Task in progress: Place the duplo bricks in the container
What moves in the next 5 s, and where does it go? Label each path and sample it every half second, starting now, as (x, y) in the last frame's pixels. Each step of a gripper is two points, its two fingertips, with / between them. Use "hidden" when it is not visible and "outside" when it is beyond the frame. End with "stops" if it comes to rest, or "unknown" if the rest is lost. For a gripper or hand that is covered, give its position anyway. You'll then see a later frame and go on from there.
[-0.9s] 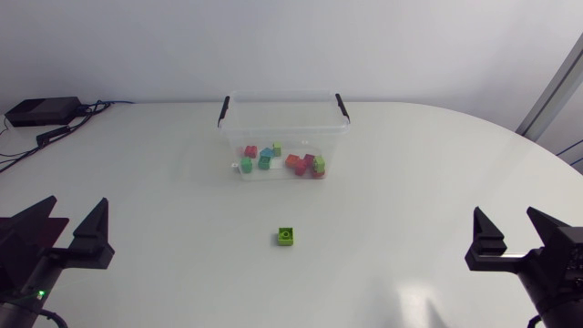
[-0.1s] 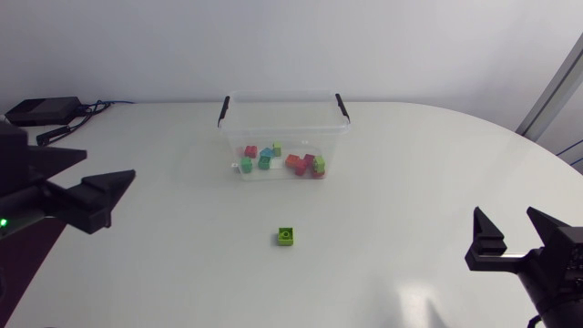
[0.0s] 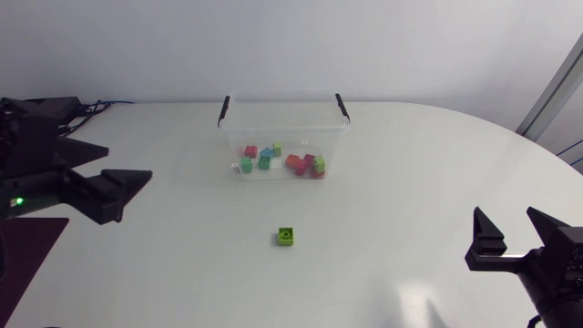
lime green duplo brick: (285, 236) (285, 236) (285, 236) (285, 239) (286, 242) (285, 221) (281, 165) (277, 109) (274, 92) (270, 131) (267, 163)
dark green duplo brick: (264, 162) (264, 162) (264, 162) hidden hidden hidden hidden hidden (267, 163) (275, 165) (281, 167)
left gripper: (108, 149)/(152, 172) (196, 185)/(218, 220) (240, 219)/(253, 253) (257, 225)/(265, 253) (274, 232)/(276, 253) (283, 214)/(282, 230) (279, 159)/(280, 173) (275, 103)/(277, 116) (250, 61)/(254, 76) (193, 39)/(200, 59) (148, 22)/(157, 46)

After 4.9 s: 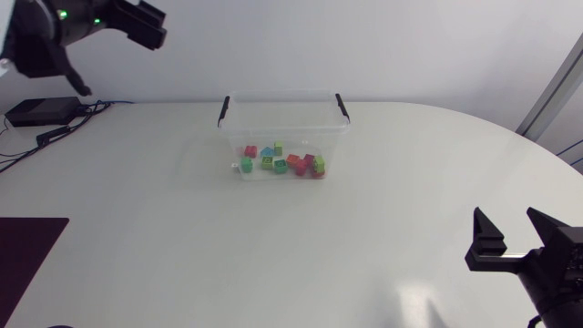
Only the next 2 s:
left gripper: (148, 22)/(157, 46) outside outside outside (0, 144)/(7, 133)

